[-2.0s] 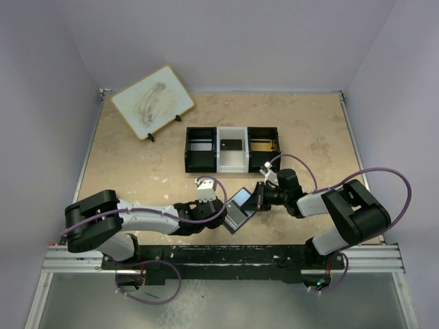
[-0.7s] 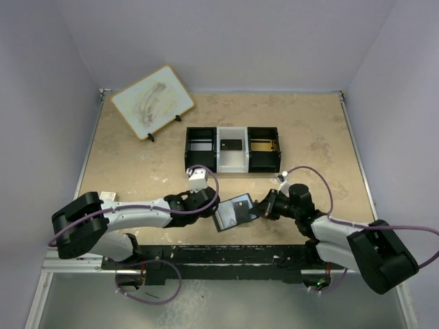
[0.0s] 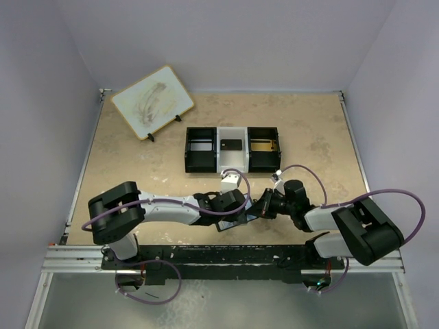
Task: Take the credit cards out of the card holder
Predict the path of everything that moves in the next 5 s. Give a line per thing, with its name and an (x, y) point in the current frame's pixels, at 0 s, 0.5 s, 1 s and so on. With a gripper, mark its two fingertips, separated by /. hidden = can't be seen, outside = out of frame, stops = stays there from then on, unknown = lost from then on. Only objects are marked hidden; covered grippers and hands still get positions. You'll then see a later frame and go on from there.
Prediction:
black credit card: (243, 210) (243, 210) (243, 210) (243, 210) (243, 209) (243, 207) (245, 196) (246, 173) (243, 150) (234, 142) (232, 143)
robot's left gripper: (235, 212)/(236, 212) (234, 211)/(234, 211) (232, 213)/(232, 213) (233, 213)/(233, 213) (232, 213)/(232, 213) (232, 212)/(232, 212) (223, 212)/(223, 212) (190, 189)/(205, 187) (152, 171)/(168, 165) (142, 168)/(159, 163) (132, 167)/(149, 161)
robot's right gripper: (246, 211)/(246, 211) (244, 210)/(246, 211) (244, 209)/(246, 210) (242, 211)/(243, 211) (240, 207)/(241, 207) (240, 208)/(240, 208) (244, 198)/(244, 198) (252, 169)/(252, 169) (245, 148)/(245, 148) (237, 139)/(237, 139) (235, 134)/(235, 134)

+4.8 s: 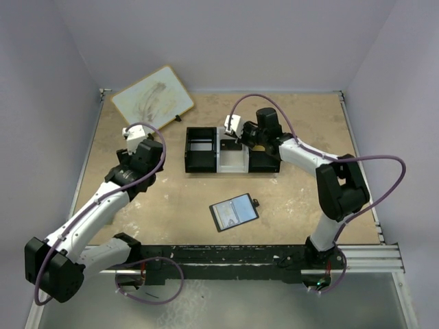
robot's left gripper: (134, 167)/(151, 161) (129, 167)/(146, 160) (126, 166)/(144, 159) (126, 166)/(143, 159) (126, 166)/(143, 159) (126, 166)/(144, 159) (126, 166)/(143, 158) (121, 167)/(139, 158) stops
robot's right gripper: (236, 135)/(236, 135) (234, 133)/(234, 133) (232, 135)/(232, 135) (231, 138)/(231, 135) (230, 145)/(231, 138) (228, 146)/(229, 140) (226, 131)/(243, 117) (216, 184)/(234, 176) (221, 204)/(236, 200) (216, 208)/(232, 202) (216, 211)/(230, 205)

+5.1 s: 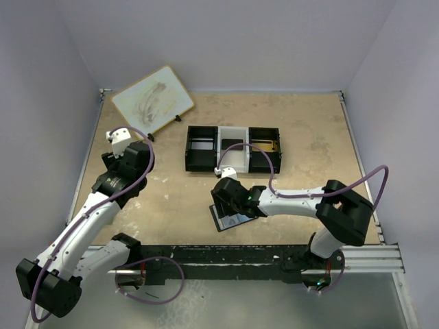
robot's left gripper: (120, 168)/(138, 160) (122, 168)/(139, 160) (159, 178)/(173, 172) (197, 200)/(206, 197) (214, 213)/(218, 212) (220, 216)/(221, 216) (221, 216)/(221, 216) (222, 215)/(222, 215) (238, 212)/(244, 212) (237, 212)/(246, 212) (204, 211)/(215, 209)
robot's right gripper: (217, 210)/(231, 205) (219, 211)/(231, 208) (217, 211)/(228, 209) (219, 207)/(229, 207) (219, 207)/(229, 207) (219, 207)/(229, 207) (224, 207)/(233, 207) (228, 209)/(235, 210) (246, 190)/(259, 194) (250, 195)/(261, 199) (231, 205)/(237, 206)

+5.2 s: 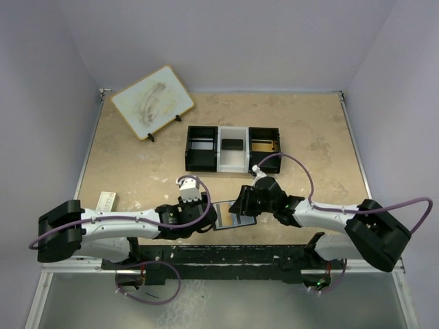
robot's left gripper: (203, 210)/(213, 208) (198, 203)/(208, 200) (206, 208)/(212, 206) (217, 214)/(219, 214) (217, 214)/(217, 214) (217, 214)/(217, 214) (214, 215)/(214, 215) (214, 213)/(215, 213) (231, 211)/(231, 211) (224, 215)/(224, 215) (222, 214)/(222, 214)

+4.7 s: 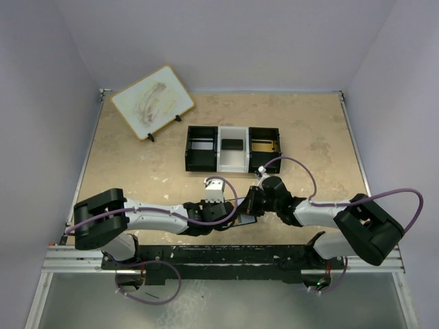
gold credit card: (230, 212) (230, 211) (231, 211) (232, 210) (232, 210) (232, 209) (234, 206) (237, 202) (241, 197) (255, 182) (280, 156)
robot's left gripper: (223, 215)/(223, 215) (222, 214)/(222, 214) (221, 214)/(221, 214) (221, 214)/(221, 214) (221, 214)/(221, 214) (222, 214)/(222, 214) (223, 213)/(223, 213) (223, 213)/(223, 213) (223, 214)/(223, 214) (214, 209)/(225, 210) (183, 182)/(199, 181)
robot's right gripper: (235, 210)/(235, 210) (232, 210)/(233, 211) (234, 207)/(234, 207) (233, 209)/(235, 209) (228, 210)/(230, 210) (230, 210)/(230, 210) (229, 212)/(230, 212) (232, 209)/(232, 209) (237, 203)/(237, 203) (262, 176)/(262, 176) (287, 156)/(287, 156)

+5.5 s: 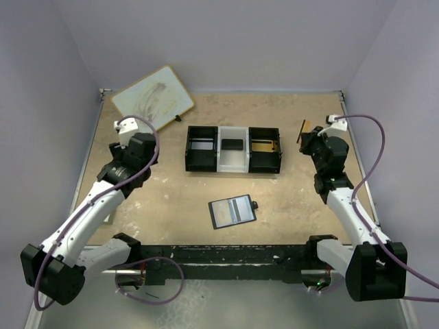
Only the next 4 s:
gold credit card: (304, 131) (273, 131) (258, 145) (259, 146) (259, 146) hidden hidden hidden (261, 143)
robot's left gripper: (129, 160)/(146, 154) (123, 166)/(141, 159) (122, 166)/(140, 159) (121, 166)/(140, 159) (122, 166)/(140, 159) (123, 166)/(141, 160) stops
robot's right gripper: (303, 133)/(303, 133) (275, 134)/(275, 134) (267, 143)/(267, 143) (264, 144)/(264, 144) (264, 141)/(264, 141) (263, 134)/(263, 134) (262, 142)/(266, 131) (262, 142)/(267, 127) (261, 129)/(273, 123)

